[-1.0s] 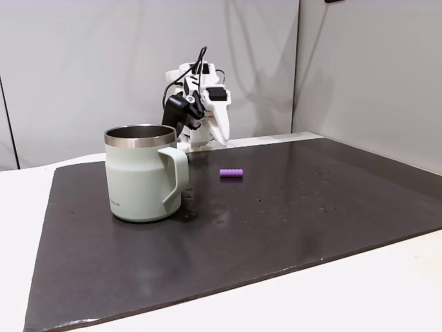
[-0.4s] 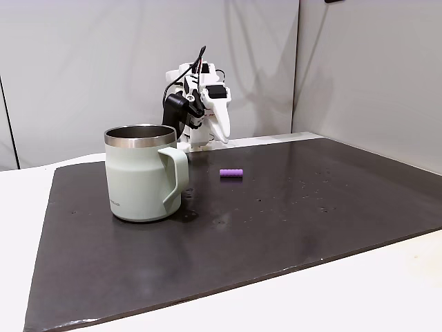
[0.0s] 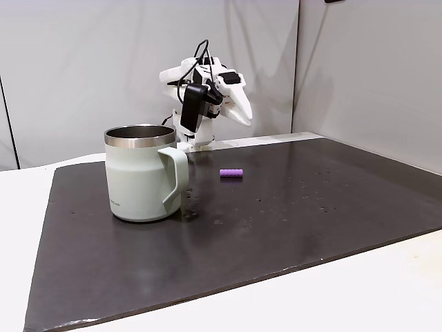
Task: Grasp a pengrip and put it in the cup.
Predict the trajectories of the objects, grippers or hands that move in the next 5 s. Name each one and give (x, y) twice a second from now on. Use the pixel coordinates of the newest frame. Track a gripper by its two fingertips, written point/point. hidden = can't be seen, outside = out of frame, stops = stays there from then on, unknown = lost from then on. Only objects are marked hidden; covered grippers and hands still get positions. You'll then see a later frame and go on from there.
purple pen grip: (231, 173) (231, 173) (231, 173) (231, 173) (231, 173) (231, 173) (231, 173) (231, 173) (227, 167) (223, 117) (189, 90)
white robot gripper: (250, 118)/(249, 125) (265, 111)/(262, 117) (263, 127)/(260, 127) (252, 137)/(249, 134) (236, 154)/(235, 148) (236, 168)/(234, 161) (233, 179)/(231, 172) (233, 179)/(230, 173) (226, 171)/(227, 168) (223, 121)/(223, 118) (187, 92)/(189, 91)

